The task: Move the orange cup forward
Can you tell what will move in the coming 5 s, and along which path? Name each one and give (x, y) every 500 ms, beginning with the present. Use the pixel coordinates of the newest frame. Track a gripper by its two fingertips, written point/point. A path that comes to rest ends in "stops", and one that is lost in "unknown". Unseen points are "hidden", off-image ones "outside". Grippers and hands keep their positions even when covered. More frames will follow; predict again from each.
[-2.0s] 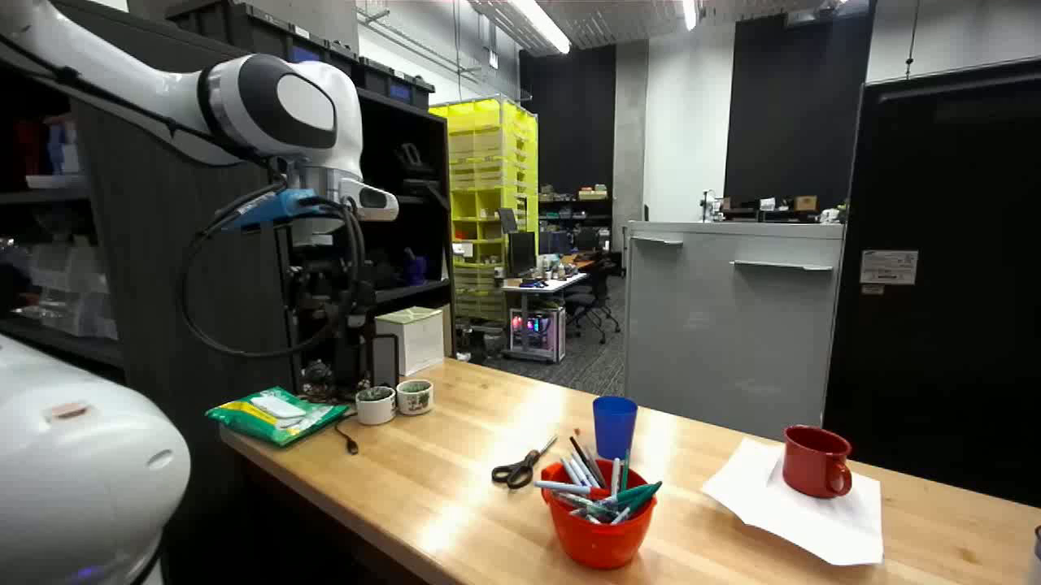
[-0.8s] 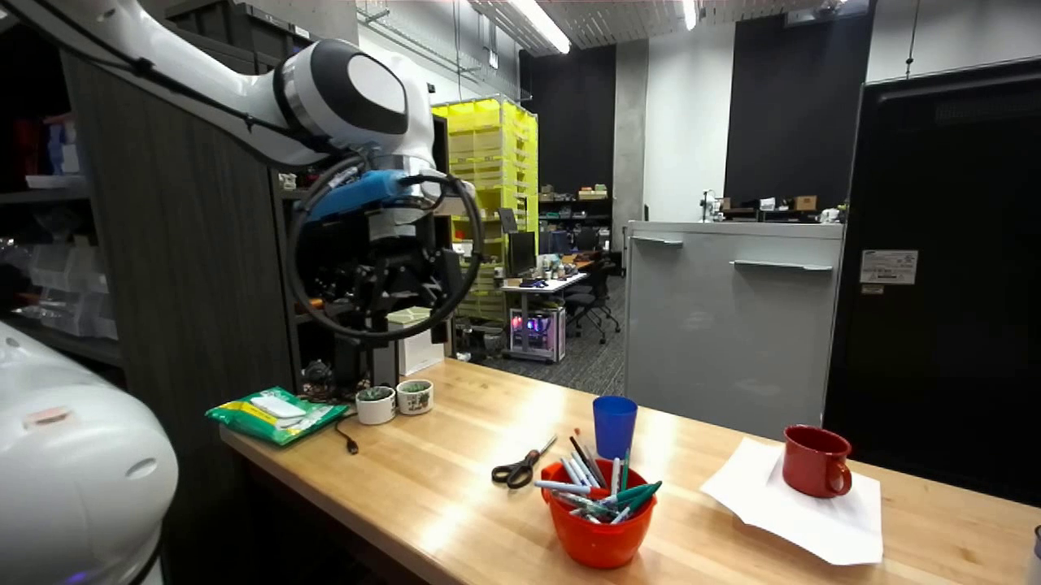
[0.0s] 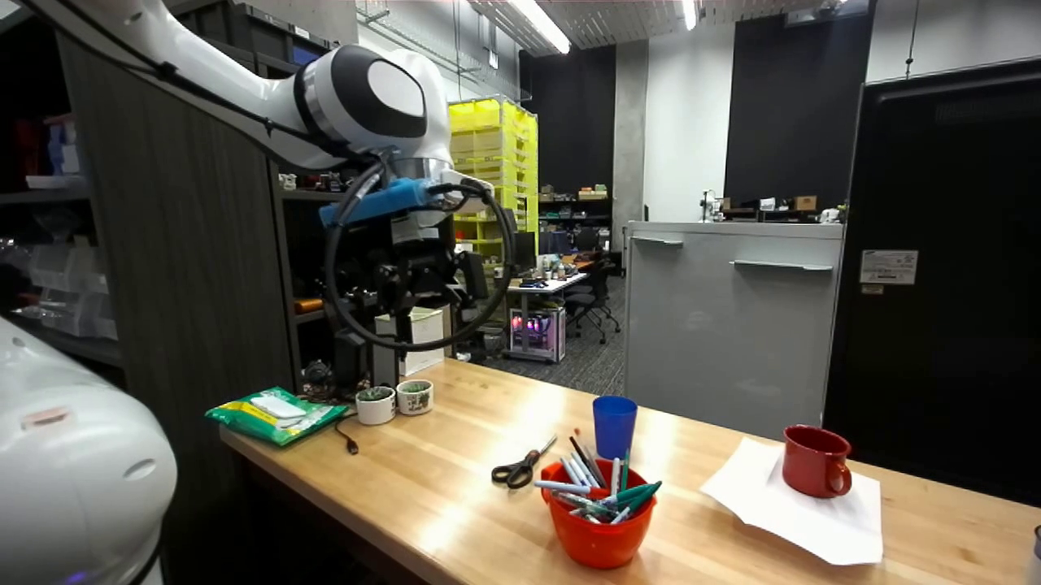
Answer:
gripper: (465, 346)/(410, 348) (527, 368)/(472, 364) (554, 391)/(498, 384) (559, 395)/(504, 388) (570, 439)/(517, 429) (584, 465)/(532, 452) (585, 483)/(533, 468) (579, 491)/(528, 475) (579, 496)/(529, 479) (582, 493)/(540, 480) (582, 484)/(549, 474)

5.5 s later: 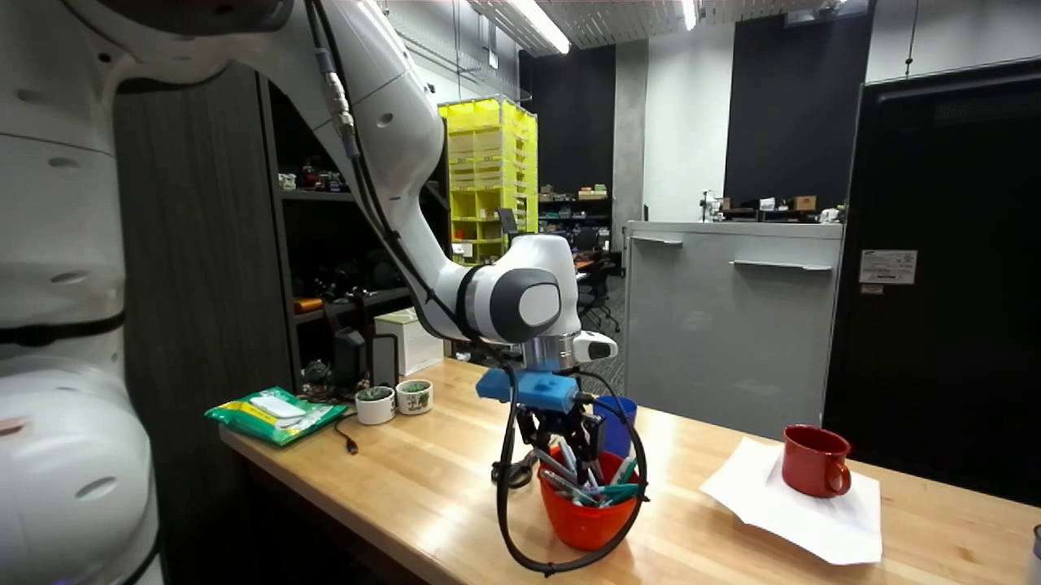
gripper: (582, 483)/(550, 474) (580, 488)/(530, 474) (576, 469)/(523, 464) (580, 407)/(529, 429) (578, 401)/(527, 424) (587, 378)/(540, 409) (592, 381)/(554, 412) (575, 388)/(540, 416) (557, 390)/(523, 415) (558, 409)/(523, 433) (561, 424)/(524, 447)

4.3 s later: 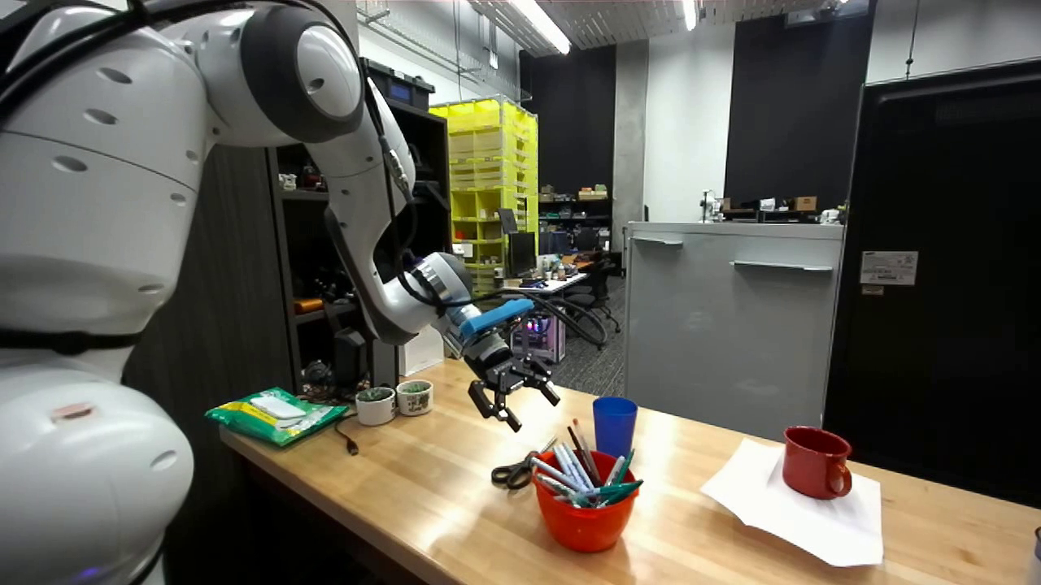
orange cup filled with pens: (586, 501) (586, 501) (586, 501) (586, 501) (586, 501) (587, 501) (590, 503) (591, 502) (587, 486) (572, 435) (554, 392)
gripper: (558, 403)/(523, 427) (560, 420)/(524, 443) (562, 431)/(525, 454) (561, 439)/(526, 463) (570, 447)/(533, 471) (577, 455)/(539, 480) (570, 473)/(551, 486) (568, 476)/(554, 485) (565, 461)/(552, 471) (552, 418)/(540, 427) (530, 376)/(521, 384)

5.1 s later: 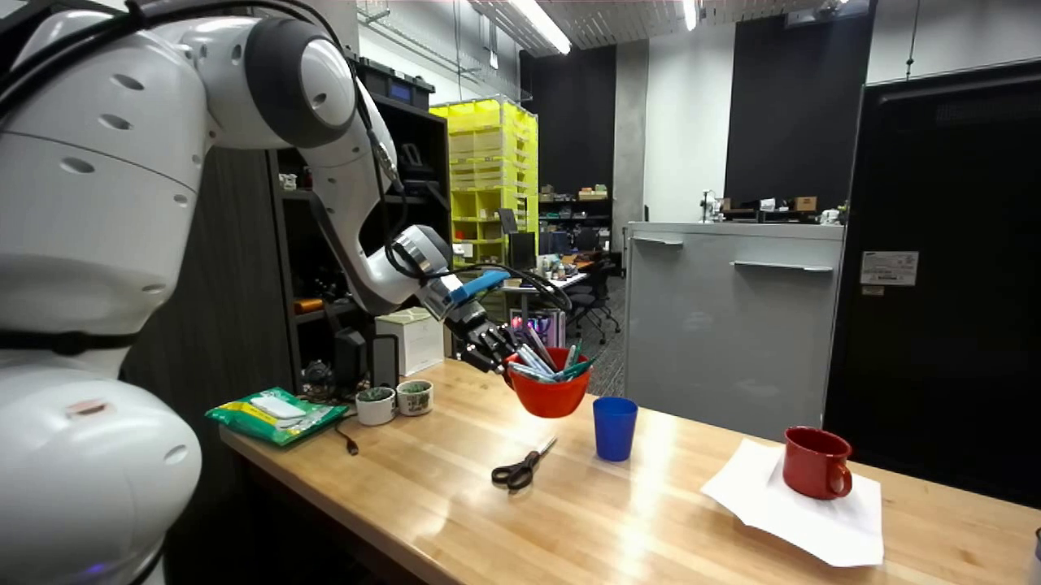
orange cup filled with pens: (548, 382) (542, 382) (540, 379) (536, 381) (537, 388) (542, 397) (545, 403) stops
gripper: (525, 371)/(517, 379) (517, 373)/(510, 379) (515, 373)/(510, 378) (507, 375)/(505, 380) (508, 378)/(507, 383) (513, 389)/(512, 394) (515, 393)/(515, 399) (517, 382)/(516, 394) (522, 362)/(521, 375) (523, 338)/(516, 352) (550, 321)/(525, 337)

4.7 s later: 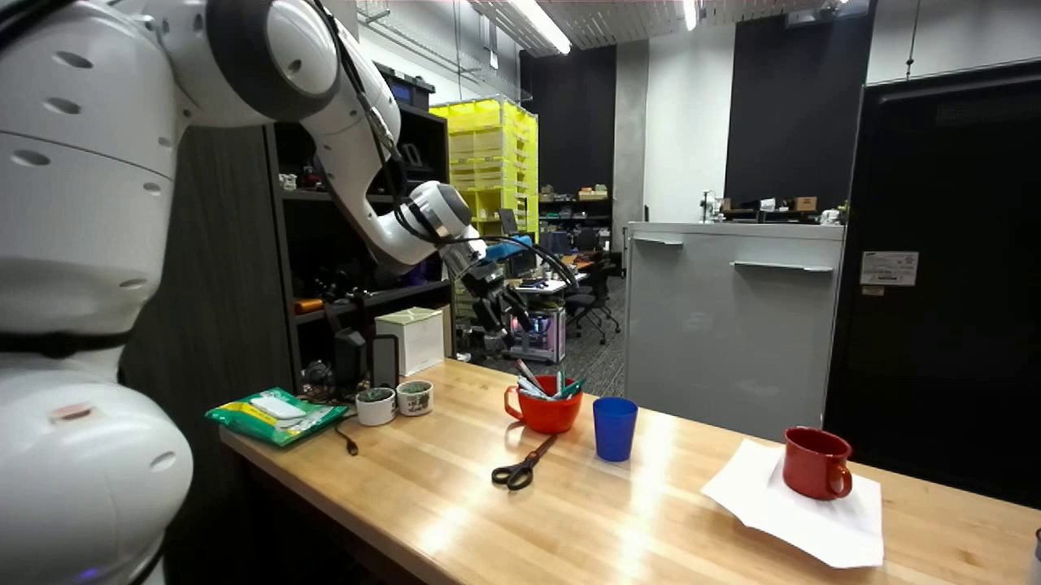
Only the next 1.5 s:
gripper: (531, 330)/(516, 344) (565, 319)/(532, 335) (587, 344)/(540, 359) (602, 364)/(549, 370)

